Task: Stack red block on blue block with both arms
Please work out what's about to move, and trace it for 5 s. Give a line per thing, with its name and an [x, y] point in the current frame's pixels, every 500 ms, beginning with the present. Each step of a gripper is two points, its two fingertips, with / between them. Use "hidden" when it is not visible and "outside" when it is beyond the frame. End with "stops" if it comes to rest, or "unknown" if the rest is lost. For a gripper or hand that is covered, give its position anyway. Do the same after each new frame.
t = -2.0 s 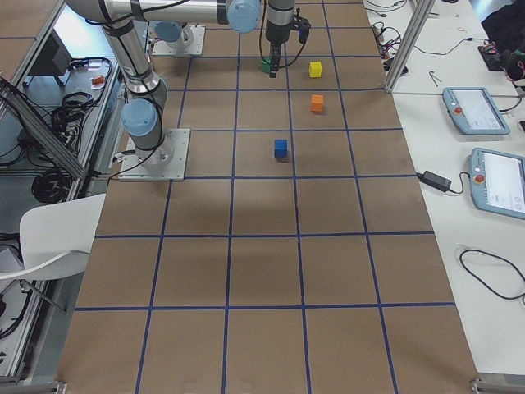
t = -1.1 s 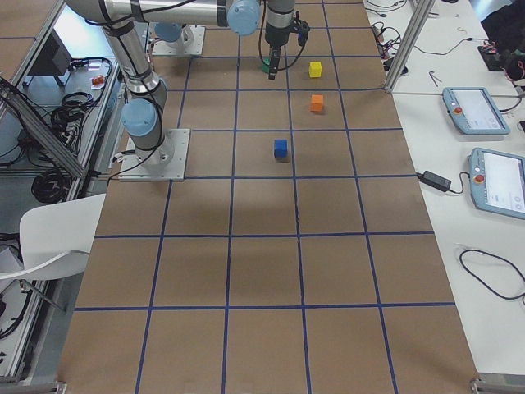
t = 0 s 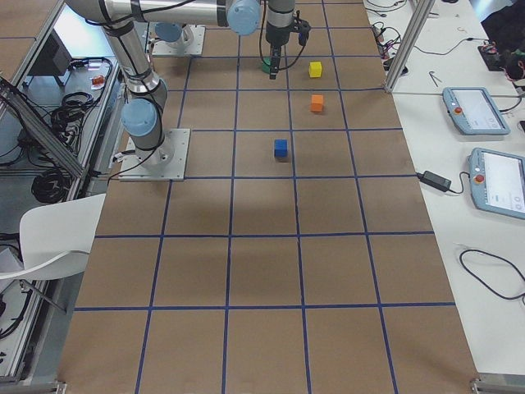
red block: hidden hidden hidden hidden hidden hidden hidden hidden [288, 54] [289, 62] [291, 74]
robot's left gripper: outside outside outside/[272, 9] [270, 15]/[268, 25] [271, 20]/[267, 29] [272, 24]/[269, 33] [275, 25]/[274, 30] [284, 22]/[284, 28] [288, 45]/[288, 51] [288, 70]/[288, 77] [291, 81]/[291, 88]

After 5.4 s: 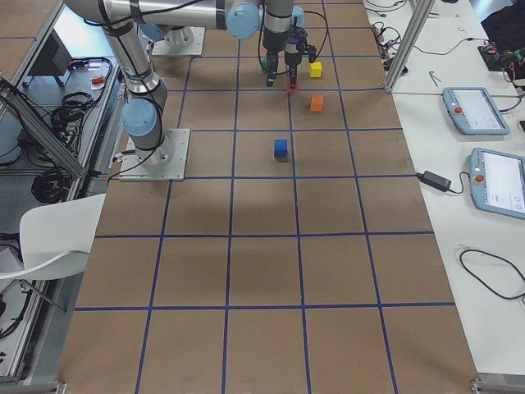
robot's left gripper: [293, 80]/[293, 87] [295, 63]/[296, 75] [296, 23]/[297, 34] outside outside outside outside outside stops
robot's right gripper: [269, 71]/[270, 86] [270, 71]/[270, 86] [275, 74]/[276, 89] [291, 68]/[295, 83] [290, 64]/[297, 77] [285, 67]/[292, 80] [289, 71]/[297, 83] [290, 74]/[297, 86] [289, 76]/[296, 89] [290, 80]/[295, 88] [295, 77]/[299, 85]

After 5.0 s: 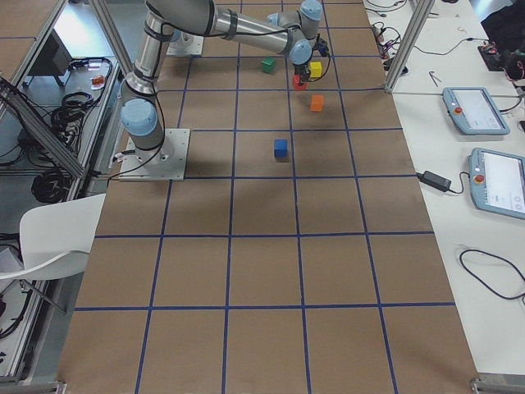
red block: [299, 83] [298, 101] [296, 118] [292, 127] [288, 133] [283, 139] stops
robot's right gripper: [296, 77]/[300, 85] [303, 85]/[305, 94] [297, 108]/[298, 118] [291, 125]/[292, 136] [286, 131]/[287, 141] [283, 132]/[285, 142] [281, 132]/[282, 143] [280, 133]/[281, 143] [280, 128]/[282, 145] [286, 112]/[288, 130] [288, 75]/[293, 93]

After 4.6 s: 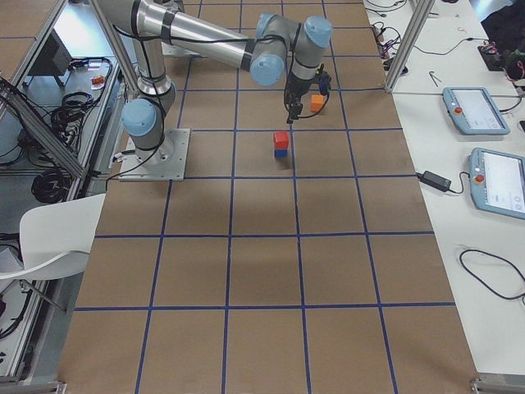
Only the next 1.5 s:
robot's right gripper: [287, 104]/[290, 122] [286, 71]/[292, 88] [284, 61]/[287, 79] [282, 59]/[283, 75]

